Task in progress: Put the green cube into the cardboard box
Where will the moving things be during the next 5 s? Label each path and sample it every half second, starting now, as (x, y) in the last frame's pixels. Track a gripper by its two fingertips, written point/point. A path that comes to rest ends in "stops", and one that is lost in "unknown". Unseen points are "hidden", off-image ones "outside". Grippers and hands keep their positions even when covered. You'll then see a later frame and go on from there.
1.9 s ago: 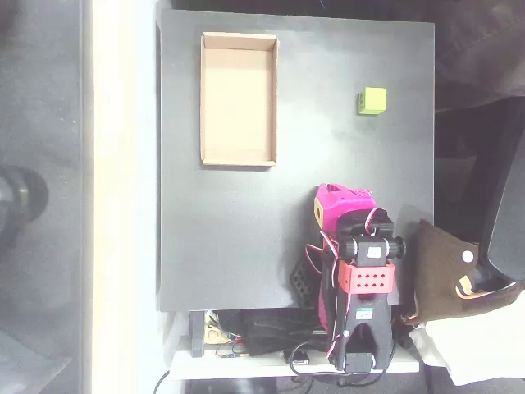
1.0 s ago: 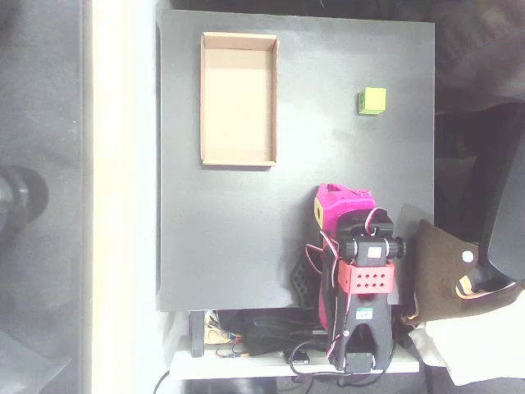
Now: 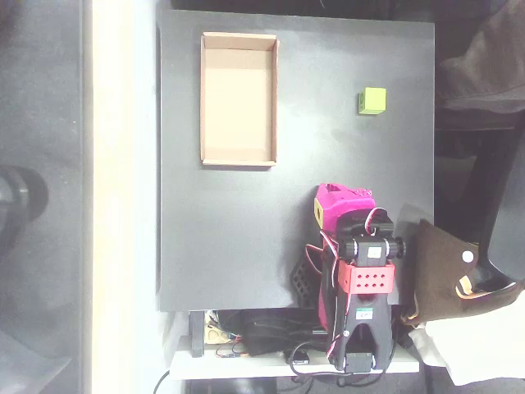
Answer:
gripper: (326, 188)/(326, 188) (340, 166)/(340, 166) (366, 139)/(366, 139) (379, 72)/(379, 72) (378, 75)/(378, 75) (376, 88)/(376, 88) (377, 83)/(388, 85) (373, 87)/(399, 92) (372, 89)/(401, 94) (367, 96)/(419, 105) (364, 84)/(414, 93)

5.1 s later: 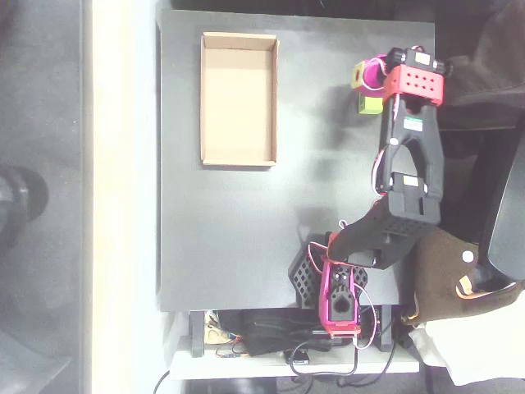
green cube: (372, 101) (372, 101) (372, 101) (372, 101) (365, 101) (363, 102) (335, 90) (301, 74) (267, 58) hidden hidden
gripper: (361, 85)/(410, 94) (350, 90)/(400, 96) (350, 98)/(398, 104) (350, 98)/(398, 105) (348, 99)/(372, 102) (350, 99)/(366, 101) (363, 74)/(380, 76) (363, 37)/(384, 38) (253, 60)/(272, 51) (228, 93)/(244, 83) (235, 111)/(248, 102)

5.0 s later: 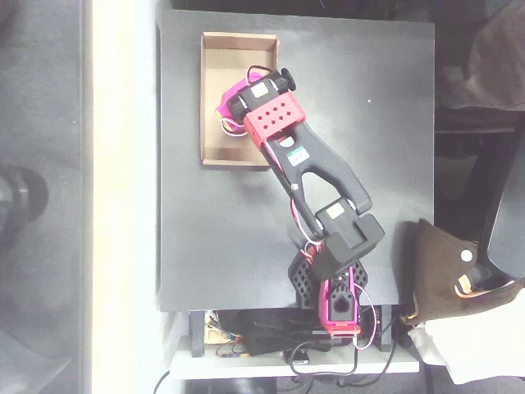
gripper: (235, 111)/(248, 102) (237, 117)/(250, 109) (237, 117)/(264, 100) (229, 90)/(263, 69) (270, 47)/(318, 26) (385, 29)/(441, 28) (380, 91)/(392, 92) (352, 143)/(353, 143) (337, 166)/(337, 166) (332, 174)/(332, 174) (330, 188)/(330, 188)

